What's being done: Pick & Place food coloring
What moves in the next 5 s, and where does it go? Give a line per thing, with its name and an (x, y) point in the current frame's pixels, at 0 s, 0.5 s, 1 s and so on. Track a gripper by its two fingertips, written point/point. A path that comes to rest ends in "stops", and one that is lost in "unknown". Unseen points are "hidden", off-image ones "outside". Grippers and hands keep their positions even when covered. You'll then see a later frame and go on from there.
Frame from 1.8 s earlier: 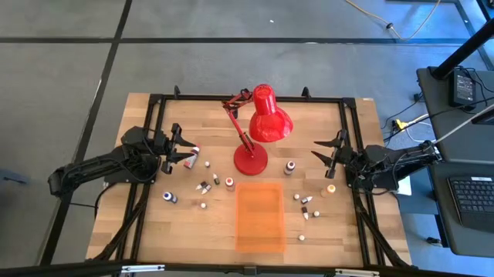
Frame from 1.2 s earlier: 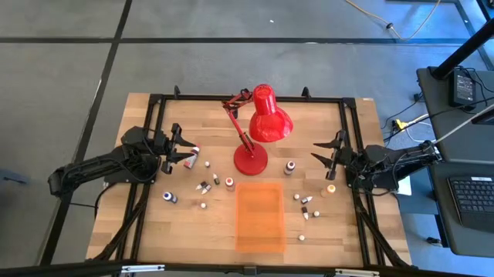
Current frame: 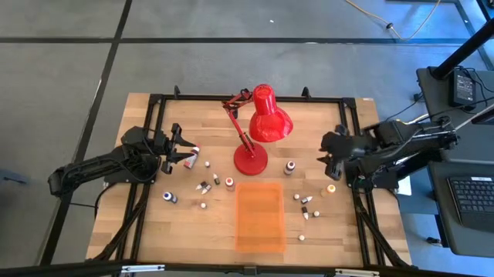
robot's right gripper: (319, 160)/(321, 152) (329, 167)/(335, 159) (329, 182)/(336, 171) (326, 188)/(333, 177) (327, 192)/(334, 181) (327, 191)/(332, 183) (329, 193)/(333, 187) stops

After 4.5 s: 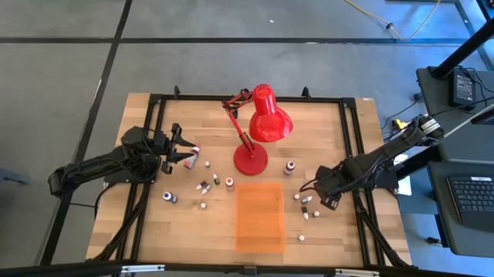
robot's right gripper: (330, 194)/(333, 187) (330, 194)/(333, 188) (325, 188)/(327, 182) (299, 190)/(300, 183) (285, 194)/(284, 187) (278, 194)/(277, 187) (275, 192)/(273, 185) (279, 190)/(277, 182) (281, 190)/(279, 181) (286, 182)/(284, 173) (300, 196)/(300, 187)

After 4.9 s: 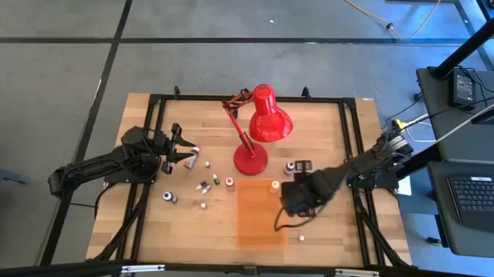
robot's right gripper: (298, 192)/(298, 182) (303, 199)/(302, 188) (298, 204)/(296, 189) (296, 201)/(295, 191) (296, 200)/(295, 193) (299, 193)/(298, 191) (286, 206)/(285, 203) (280, 212)/(279, 209) (277, 215)/(276, 212) stops

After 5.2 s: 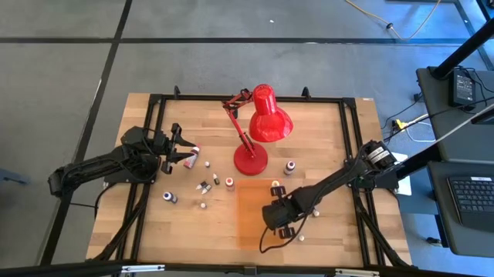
robot's left gripper: (196, 147)/(194, 154) (196, 147)/(194, 154) (196, 147)/(194, 154) (196, 147)/(194, 154) (196, 147)/(194, 154) (196, 147)/(194, 153) (196, 145)/(192, 154) (200, 146)/(197, 155) (224, 171)/(221, 182) (234, 175)/(233, 186) (233, 176)/(232, 186)
robot's right gripper: (275, 218)/(274, 213) (274, 216)/(273, 211) (274, 218)/(273, 211) (276, 219)/(275, 209) (301, 216)/(302, 206) (312, 212)/(313, 201) (310, 202)/(311, 192) (310, 197)/(311, 187) (307, 192)/(309, 183) stops

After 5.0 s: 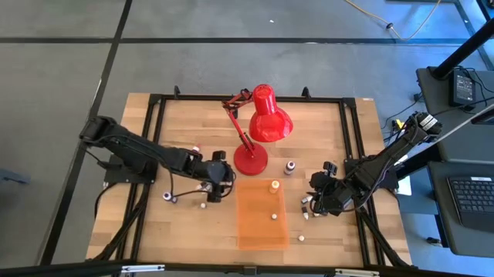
robot's left gripper: (233, 176)/(232, 186) (233, 179)/(232, 187) (234, 180)/(233, 185) (243, 171)/(243, 177) (250, 186)/(250, 191) (251, 182)/(251, 188) stops
robot's right gripper: (307, 192)/(309, 183) (307, 192)/(309, 183) (307, 192)/(309, 183) (307, 193)/(309, 183) (307, 193)/(309, 183) (307, 193)/(309, 184) (313, 216)/(311, 202) (320, 222)/(317, 208) (319, 221)/(317, 208) (315, 224)/(313, 210) (315, 220)/(314, 206)

